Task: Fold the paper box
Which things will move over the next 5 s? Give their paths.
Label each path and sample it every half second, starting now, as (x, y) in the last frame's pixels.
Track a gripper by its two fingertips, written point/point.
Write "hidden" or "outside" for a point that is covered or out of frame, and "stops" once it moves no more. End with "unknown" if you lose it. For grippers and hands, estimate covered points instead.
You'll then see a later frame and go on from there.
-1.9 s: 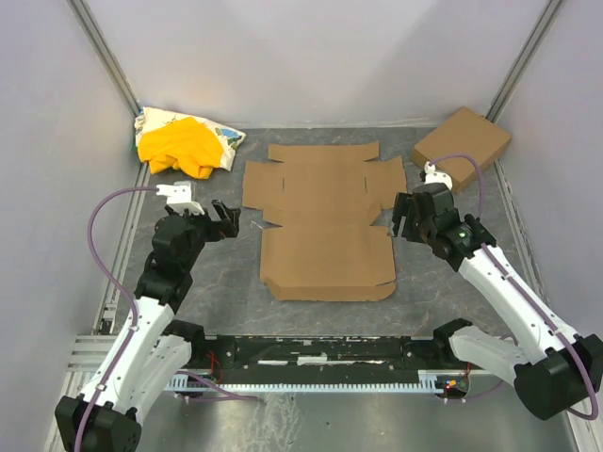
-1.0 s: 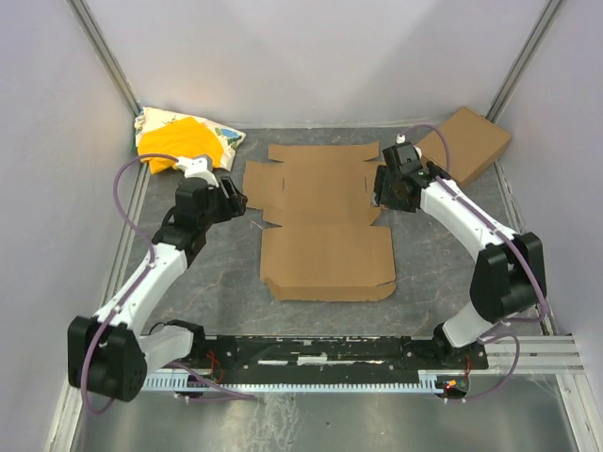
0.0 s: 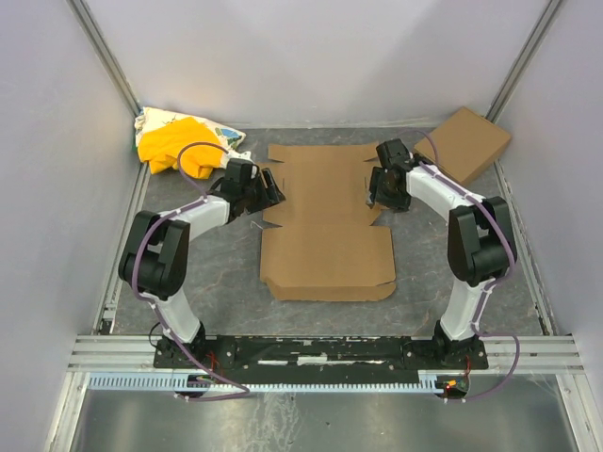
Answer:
robot's left gripper: (266, 205)/(284, 198) (258, 212)/(278, 205) (266, 213)/(284, 207) (283, 207)/(302, 203) (286, 213)/(304, 209) (287, 213)/(305, 210) (289, 212)/(307, 208) (282, 205)/(302, 201) (265, 176)/(286, 172) (256, 142)/(276, 136) (260, 143)/(279, 138)
robot's right gripper: (372, 205)/(395, 210) (371, 203)/(393, 208) (368, 203)/(388, 207) (368, 206)/(382, 210) (360, 206)/(374, 209) (349, 212)/(363, 214) (351, 212)/(365, 213) (361, 196)/(379, 197) (375, 180)/(394, 183) (374, 142)/(391, 146) (367, 140)/(379, 144)

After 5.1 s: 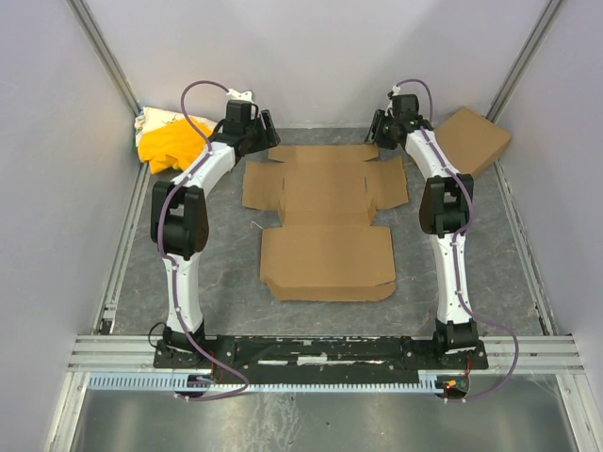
unfolded brown cardboard box: (326, 221) (326, 221) (326, 223) (332, 232) (339, 240) (343, 243) (345, 242) (347, 241) (347, 241) (347, 244) (344, 246)
robot's left gripper: (261, 144)/(280, 139) (261, 144)/(280, 139) (262, 143)/(280, 138) (265, 140)/(284, 135) (270, 147)/(289, 148) (259, 167)/(278, 170) (256, 162)/(275, 166) (266, 170)/(281, 173) (262, 167)/(276, 170) (279, 174)/(282, 175) (284, 174)/(284, 174)
robot's right gripper: (366, 139)/(377, 143) (368, 141)/(376, 143) (372, 144)/(373, 144) (378, 147)/(378, 147) (377, 152)/(377, 152) (384, 144)/(384, 144) (386, 147)/(386, 147) (387, 147)/(387, 147) (387, 148)/(387, 148) (386, 152)/(386, 152) (384, 155)/(384, 155)

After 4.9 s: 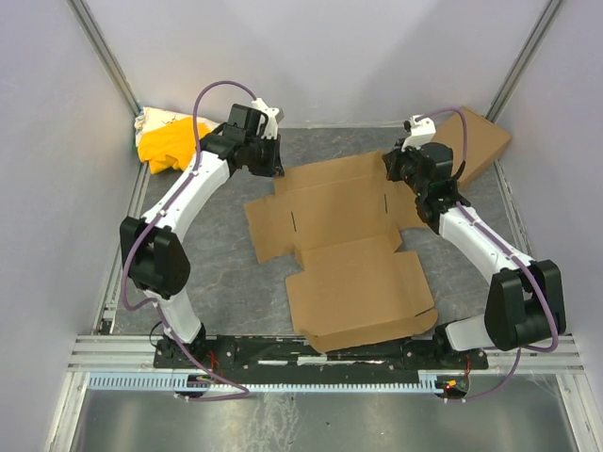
unfolded brown cardboard box: (346, 247) (329, 241) (330, 231) (332, 237) (334, 238) (336, 241) (336, 244) (336, 245) (336, 250) stops
robot's left gripper: (284, 174)/(284, 174) (277, 159)/(277, 159) (274, 163)/(274, 163) (275, 175)/(275, 176) (278, 180)/(278, 181) (284, 180)/(285, 180) (286, 185)/(295, 184) (280, 187)/(289, 186) (269, 190)/(279, 189) (284, 190)/(294, 189) (293, 189)/(307, 190)
robot's right gripper: (384, 155)/(384, 155) (371, 156)/(382, 154) (383, 141)/(401, 139) (379, 160)/(395, 158) (387, 178)/(389, 177) (390, 179)/(390, 179) (388, 181)/(388, 181) (389, 185)/(389, 185) (391, 198)/(391, 198) stops

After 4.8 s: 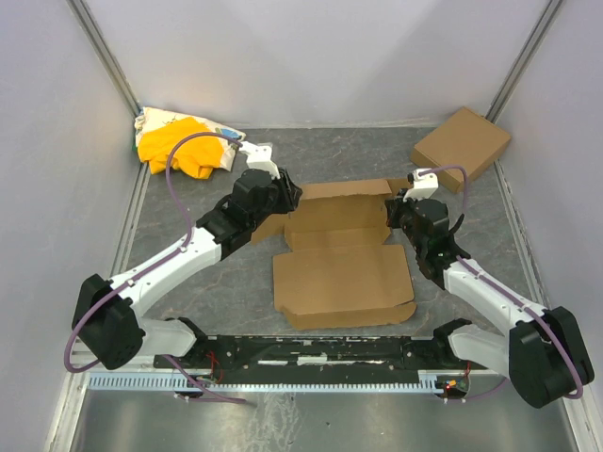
unfolded brown cardboard box: (339, 253) (339, 253) (339, 252) (338, 251) (337, 246) stops
robot's left gripper: (291, 190)/(301, 190) (307, 186)/(325, 200) (306, 191)/(320, 209) (308, 193)/(317, 204) (305, 193)/(305, 193) (298, 193)/(299, 193) (301, 193)/(301, 193) (304, 191)/(304, 191) (308, 190)/(308, 190) stops
robot's right gripper: (388, 199)/(388, 199) (388, 198)/(388, 198) (387, 199)/(387, 199) (386, 200)/(386, 200) (383, 206)/(388, 206) (404, 187)/(421, 188) (432, 160)/(443, 164) (406, 165)/(412, 168) (399, 177)/(405, 178) (396, 192)/(402, 194) (387, 191)/(393, 191)

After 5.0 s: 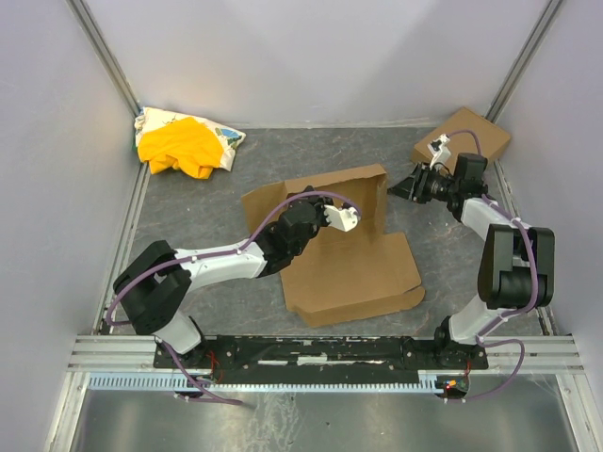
unfolded brown cardboard box: (336, 245) (337, 245) (338, 246) (340, 246) (344, 245) (347, 243) (348, 242) (349, 241) (350, 240) stops
robot's left gripper: (311, 187)/(311, 187) (311, 188)/(311, 188) (309, 193)/(309, 193) (313, 199)/(313, 199) (315, 200)/(315, 200) (316, 201)/(316, 201) (316, 201)/(316, 201) (317, 201)/(317, 201) (318, 202)/(318, 202) stops
robot's right gripper: (387, 191)/(393, 191) (375, 209)/(381, 208) (379, 205)/(387, 203) (376, 208)/(383, 206) (371, 210)/(376, 209) (371, 203)/(381, 200) (378, 203)/(391, 200) (379, 199)/(394, 196) (375, 197)/(386, 192) (371, 190)/(382, 185) (371, 184)/(381, 177)

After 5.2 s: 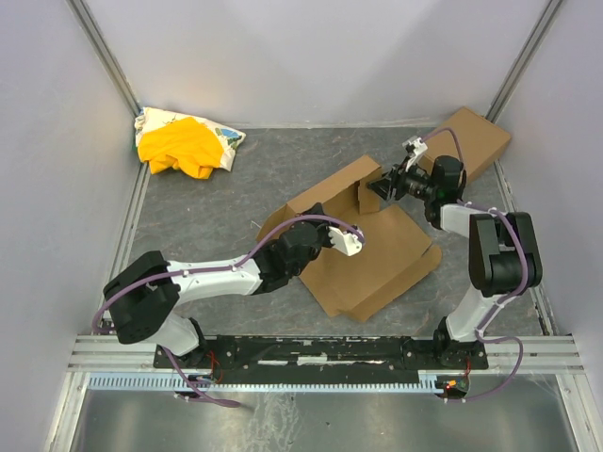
unfolded brown cardboard box: (352, 238) (352, 238) (353, 239) (349, 238) (338, 234) (343, 236) (352, 226) (360, 216) (355, 214) (347, 214) (350, 218)
robot's left gripper: (321, 205)/(321, 205) (324, 208)/(324, 208) (326, 207)/(326, 207) (326, 208)/(326, 208) (320, 191)/(330, 209) (271, 169)/(309, 187) (218, 161)/(247, 158) (219, 189)/(244, 183) (216, 161)/(240, 161) (249, 150)/(265, 165) (270, 164)/(280, 184)
robot's right gripper: (368, 185)/(377, 179) (364, 179)/(368, 177) (369, 179)/(371, 179) (368, 186)/(370, 185) (368, 187)/(369, 187) (382, 192)/(383, 192) (408, 205)/(409, 205) (415, 191)/(416, 191) (417, 180)/(418, 180) (406, 169)/(407, 169) (403, 175)/(404, 175)

